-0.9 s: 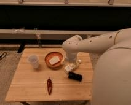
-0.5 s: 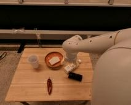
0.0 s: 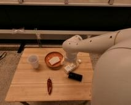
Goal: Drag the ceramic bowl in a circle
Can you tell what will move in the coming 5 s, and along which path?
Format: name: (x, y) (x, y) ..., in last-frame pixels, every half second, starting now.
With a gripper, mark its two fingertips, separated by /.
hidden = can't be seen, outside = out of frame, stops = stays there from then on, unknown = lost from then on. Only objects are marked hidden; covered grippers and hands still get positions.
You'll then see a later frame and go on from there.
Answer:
brown ceramic bowl: (54, 60) (54, 60) (54, 60) (54, 60) (54, 60) (54, 60) (54, 60) (55, 60) (59, 59) (61, 57) (55, 58)
white rectangular sponge: (54, 61) (54, 61) (54, 61) (54, 61) (54, 61) (54, 61) (54, 61) (55, 61) (59, 60) (61, 57) (55, 59)
robot's right gripper: (62, 64)/(77, 65) (62, 64)/(77, 65) (62, 64)/(77, 65) (62, 63)/(76, 64) (58, 58)/(71, 58) (58, 59)/(69, 59) (58, 60)/(68, 60) (62, 61)/(66, 61) (68, 59)/(69, 59) (70, 56)/(71, 56) (62, 54)/(63, 54)

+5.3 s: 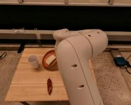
brown ceramic bowl: (51, 59) (52, 64) (55, 64) (62, 59) (60, 56) (51, 58) (52, 61) (55, 65) (59, 63) (56, 62) (53, 61)
white rectangular sponge: (51, 60) (51, 65) (54, 65) (61, 59) (59, 55) (50, 58) (51, 62) (54, 66) (58, 64) (55, 62) (52, 61)
robot's right gripper: (58, 56)/(59, 56) (56, 61)/(57, 61) (64, 63)/(65, 63) (72, 58)/(72, 58) (68, 54)/(69, 54) (57, 54)/(58, 54) (55, 57)/(56, 57) (64, 62)/(65, 62) (65, 61)/(71, 62) (56, 58)/(68, 59) (55, 58)/(67, 58)

